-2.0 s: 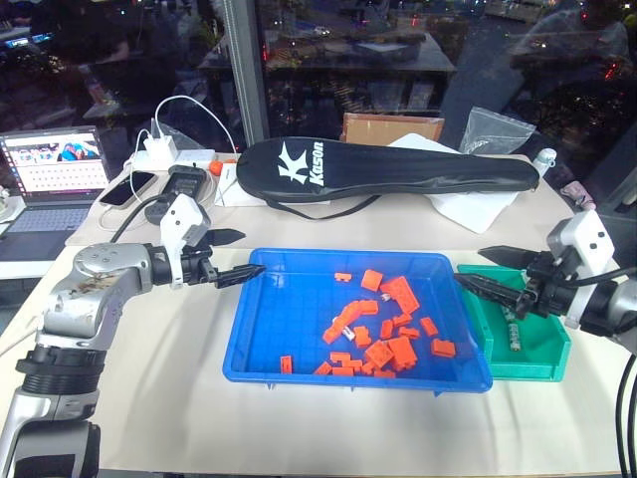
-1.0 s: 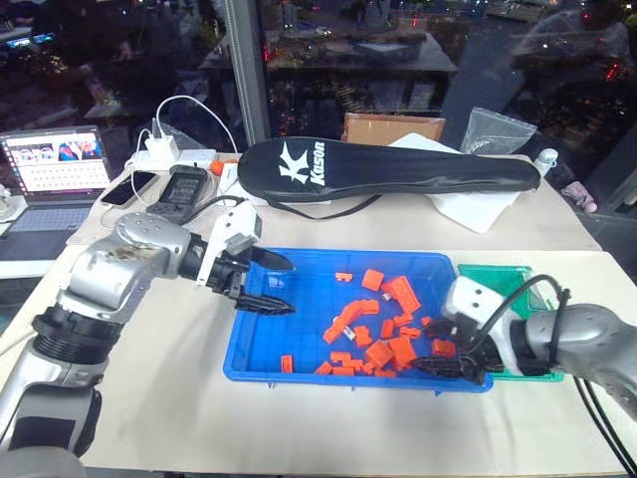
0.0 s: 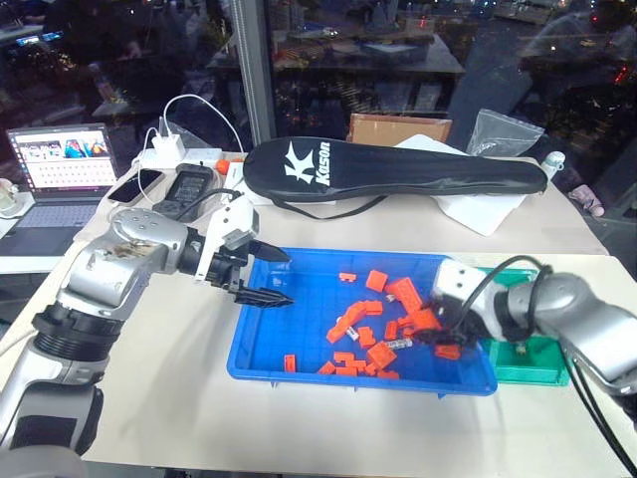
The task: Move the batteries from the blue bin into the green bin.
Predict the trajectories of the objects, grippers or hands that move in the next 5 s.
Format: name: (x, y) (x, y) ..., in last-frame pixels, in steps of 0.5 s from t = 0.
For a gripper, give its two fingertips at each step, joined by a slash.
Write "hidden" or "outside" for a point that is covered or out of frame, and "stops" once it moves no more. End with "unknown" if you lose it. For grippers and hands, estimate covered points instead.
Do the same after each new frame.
grey battery: (399, 344) (399, 344) (399, 344) (399, 344) (399, 343) (440, 335) (480, 328) hidden hidden hidden hidden
large orange block: (424, 322) (431, 295) (431, 289) stops
long orange block: (405, 295) (408, 296) (405, 295) (405, 295) (405, 295) (404, 295) (403, 295) (401, 294) (407, 296) (406, 296) (413, 326)
square orange block: (382, 355) (384, 355) (379, 353) (372, 349) stops
left gripper: (291, 259)/(295, 302) (302, 261)/(305, 304) (303, 269)/(306, 313) (299, 265)/(303, 309) (299, 265)/(303, 309) (315, 252)/(319, 295) (332, 239)/(335, 282) (322, 236)/(326, 279) (300, 247)/(304, 289) (301, 248)/(306, 290) (307, 245)/(311, 286)
right gripper: (423, 308)/(411, 336) (423, 290)/(411, 326) (401, 321)/(391, 360) (402, 328)/(396, 354) (396, 334)/(390, 347) (449, 315)/(438, 330) (502, 295)/(486, 313) (479, 240)/(454, 277) (418, 264)/(392, 295) (404, 279)/(393, 301) (424, 317)/(410, 341)

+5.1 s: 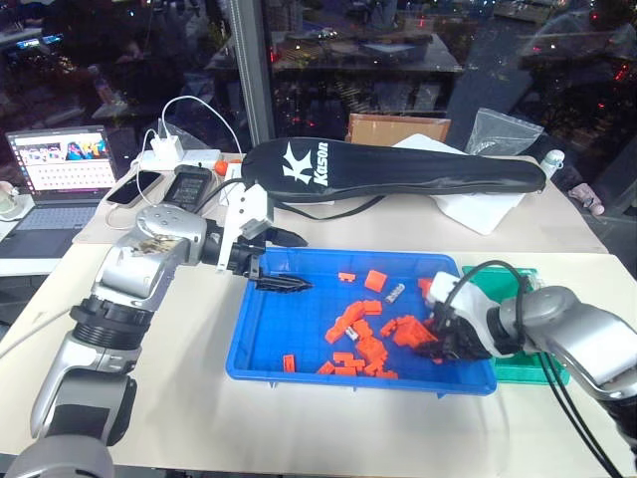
grey battery: (395, 293) (395, 293) (396, 293) (402, 284) (462, 290) (512, 303) (503, 305) hidden hidden hidden (514, 312)
stepped orange block: (344, 322) (344, 322) (345, 322) (345, 322) (342, 322) (338, 322) (340, 322) (344, 322) (348, 309) (357, 289) (361, 284)
left gripper: (309, 244)/(313, 286) (308, 245)/(312, 287) (304, 245)/(309, 288) (304, 246)/(309, 289) (315, 248)/(318, 291) (320, 251)/(322, 294) (311, 255)/(314, 297) (305, 258)/(309, 301) stops
right gripper: (428, 325)/(413, 349) (420, 281)/(397, 314) (408, 275)/(388, 304) (408, 274)/(389, 295) (469, 280)/(448, 302) (490, 272)/(471, 305) (411, 259)/(403, 302) (360, 289)/(363, 325) (352, 295)/(354, 314) (355, 275)/(353, 303) (342, 292)/(342, 328)

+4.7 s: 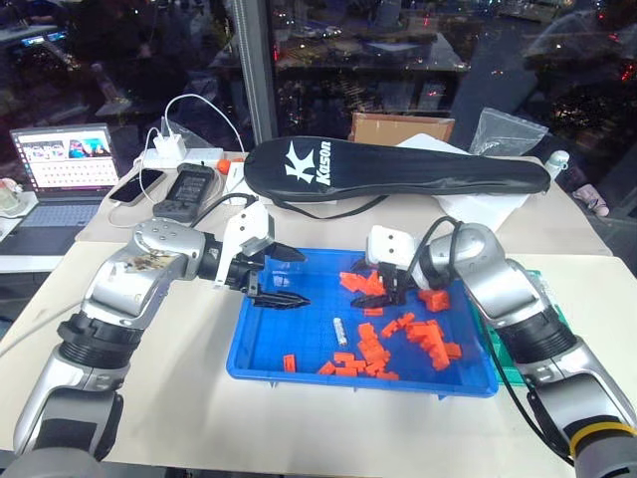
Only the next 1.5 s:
grey battery: (339, 332) (339, 330) (378, 302) (458, 277)
right gripper: (351, 268)/(350, 304) (336, 309)/(336, 344) (378, 285)/(375, 317) (464, 265)/(450, 292)

